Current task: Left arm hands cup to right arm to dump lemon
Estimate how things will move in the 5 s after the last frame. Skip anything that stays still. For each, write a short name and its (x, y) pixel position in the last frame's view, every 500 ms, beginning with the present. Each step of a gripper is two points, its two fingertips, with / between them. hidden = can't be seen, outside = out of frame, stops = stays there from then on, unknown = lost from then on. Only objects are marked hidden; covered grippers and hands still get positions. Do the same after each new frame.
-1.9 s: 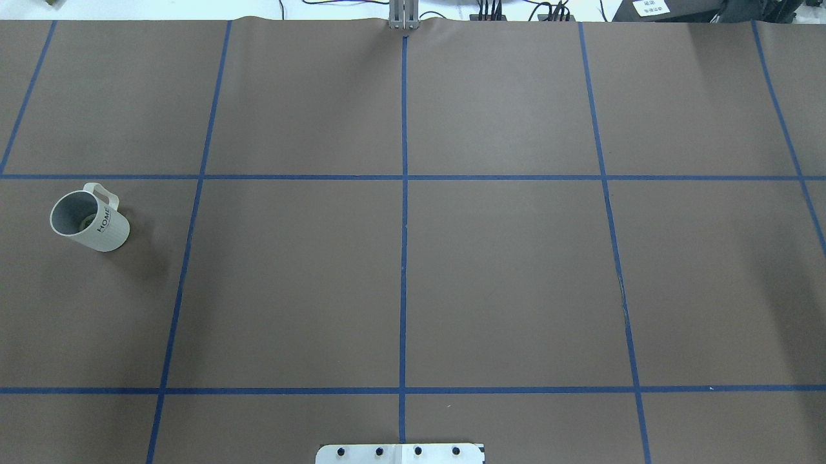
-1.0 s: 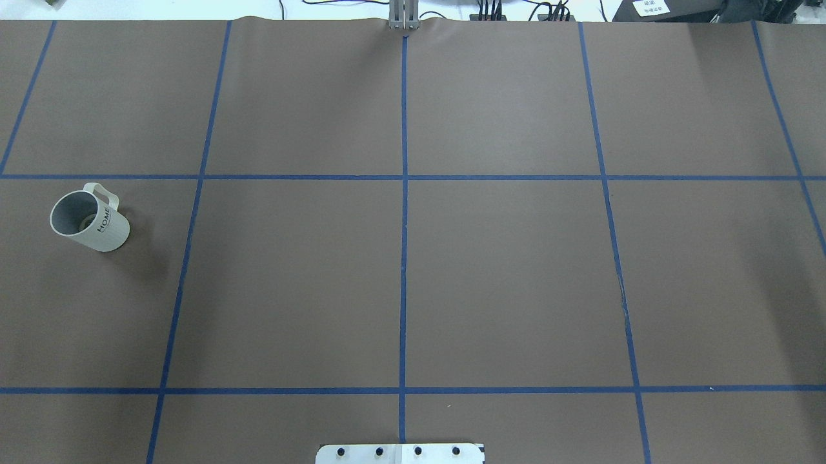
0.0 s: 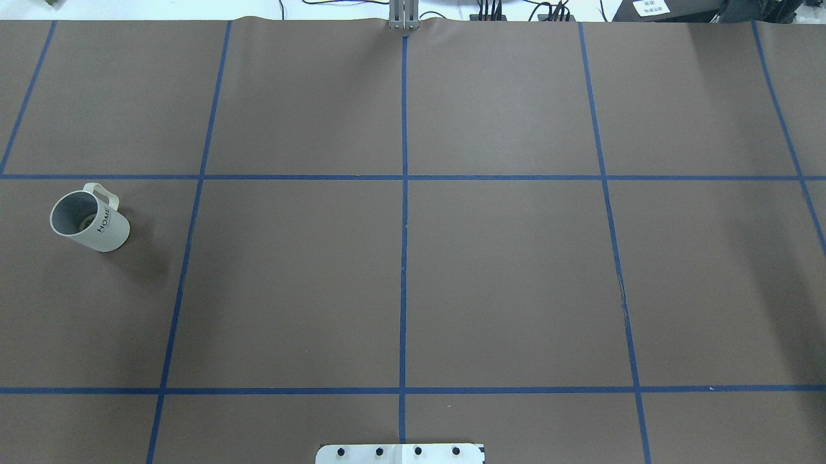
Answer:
white mug: (90, 219) (90, 219) (90, 219) (90, 219) (90, 219) (90, 219) (92, 218) (99, 216) (123, 201) (172, 159) (239, 128)
robot's left gripper: outside outside outside outside/(30, 173) (21, 191)/(67, 192) (47, 202)/(78, 205) (62, 206)/(75, 208) (68, 208)/(70, 208) (87, 195)/(89, 195) (131, 156)/(133, 155) (200, 123)/(202, 123)
robot's right gripper: outside outside outside outside outside outside outside outside (819, 157)/outside (726, 135)/(754, 98) (586, 124)/(613, 87)

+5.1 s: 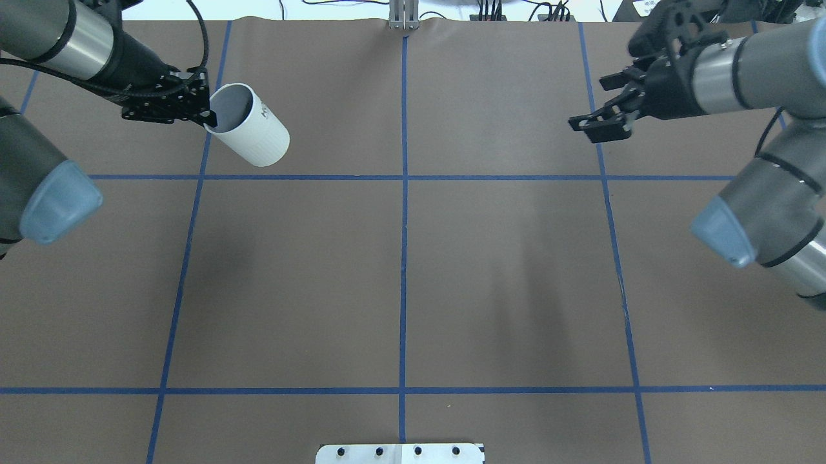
white mug: (248, 125) (325, 123) (348, 117) (365, 111) (374, 118) (380, 122) (385, 125) (387, 128) (391, 130) (395, 133) (399, 136)
robot's left gripper: (209, 122)/(211, 121) (289, 122)/(291, 121) (314, 122)/(316, 121) (327, 115)/(328, 114) (336, 122)/(338, 121) (342, 125)/(344, 124) (345, 128)/(347, 127) (349, 131)/(351, 130) (353, 134)/(355, 133) (359, 142)/(361, 141) (367, 148)/(369, 147)
robot's right gripper: (572, 125)/(599, 87) (468, 140)/(500, 100) (428, 158)/(466, 118) (407, 166)/(447, 126) (382, 169)/(424, 127) stops

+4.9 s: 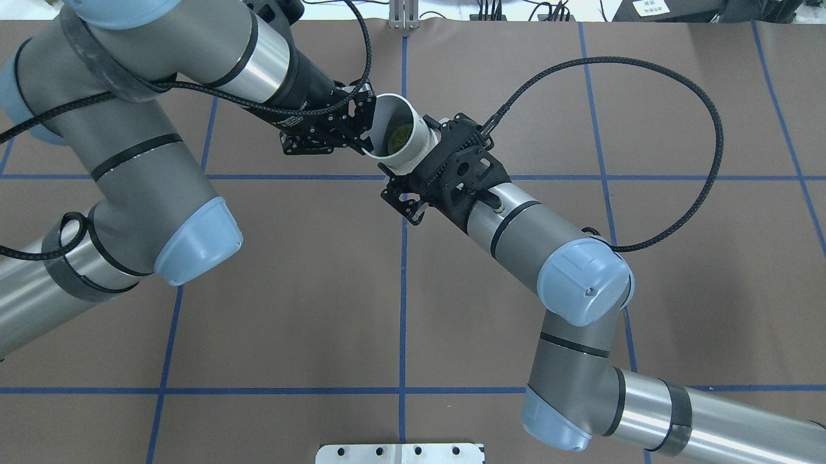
white mug: (399, 135) (399, 137) (400, 138) (400, 139) (401, 140) (402, 141) (403, 142) (429, 126) (481, 104) (532, 93) (630, 101)
yellow-green lemon: (407, 142) (407, 143) (407, 143) (408, 144) (409, 146) (410, 147) (410, 148) (423, 146) hidden hidden hidden
robot's left gripper: (366, 147)/(368, 146) (369, 150)/(371, 148) (368, 152)/(370, 151) (367, 153)/(369, 152) (369, 153)/(371, 152) (354, 159)/(381, 143) (297, 152)/(352, 125) (187, 133)/(238, 117) (96, 127)/(145, 124) (7, 126)/(55, 137) outside
robot's right gripper: (380, 164)/(421, 122) (378, 166)/(421, 122) (379, 165)/(423, 121) (380, 165)/(425, 120) (380, 164)/(424, 121) (381, 164)/(423, 123) (384, 167)/(426, 127) (402, 152)/(449, 124) (456, 128)/(503, 108) (506, 112)/(553, 105) (596, 113)/(640, 109)

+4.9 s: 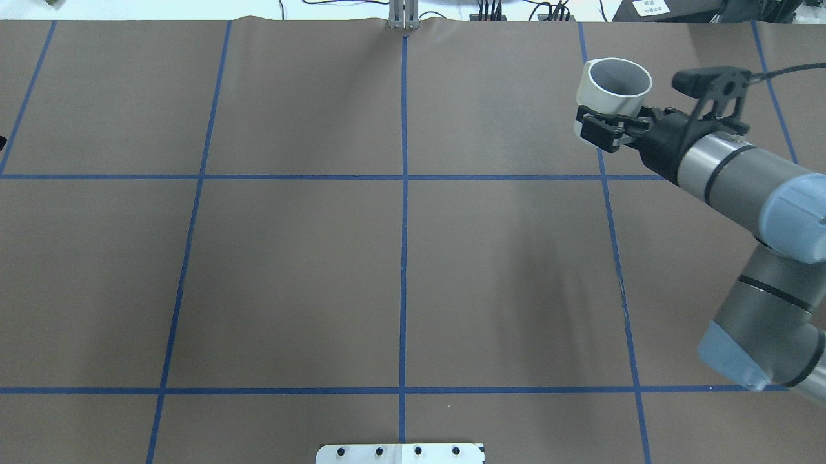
white mug: (612, 101) (729, 105) (802, 118) hidden hidden hidden hidden hidden hidden hidden hidden
robot's right gripper: (578, 112)/(623, 108) (696, 115)/(735, 111) (776, 124)/(809, 121) outside outside outside outside outside outside outside outside

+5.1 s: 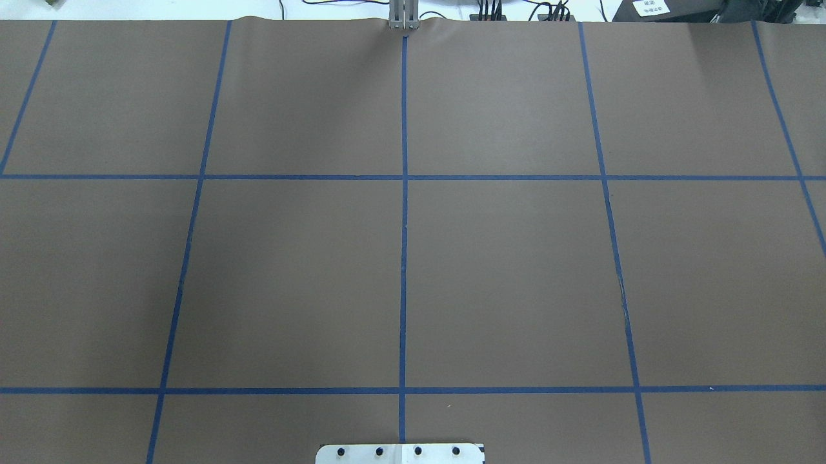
robot's right gripper: outside outside outside outside outside outside outside outside outside outside (745, 53)/(788, 27)

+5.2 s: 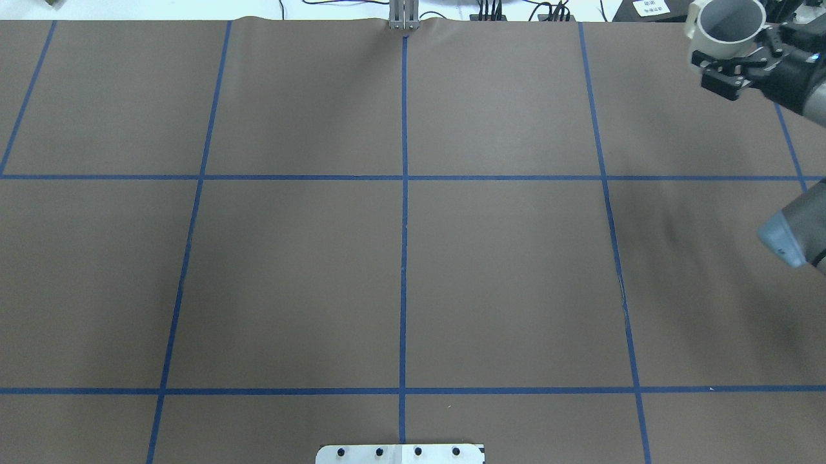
white mug: (727, 31) (620, 42) (533, 49) (470, 52) (437, 40) (406, 33) (387, 37) stops
robot's left gripper: outside outside (35, 80)/(84, 80) (158, 83)/(211, 62) (230, 71)/(283, 45) (284, 46)/(333, 18) (322, 43)/(354, 22) (341, 49)/(367, 32) (350, 54)/(368, 43) (354, 56)/(367, 48) (359, 54)/(361, 52)
robot's right gripper: (689, 56)/(731, 30) (588, 64)/(628, 40) (499, 74)/(542, 51) (444, 77)/(489, 54) (408, 61)/(454, 39) (376, 61)/(423, 40) (369, 63)/(416, 43) stops

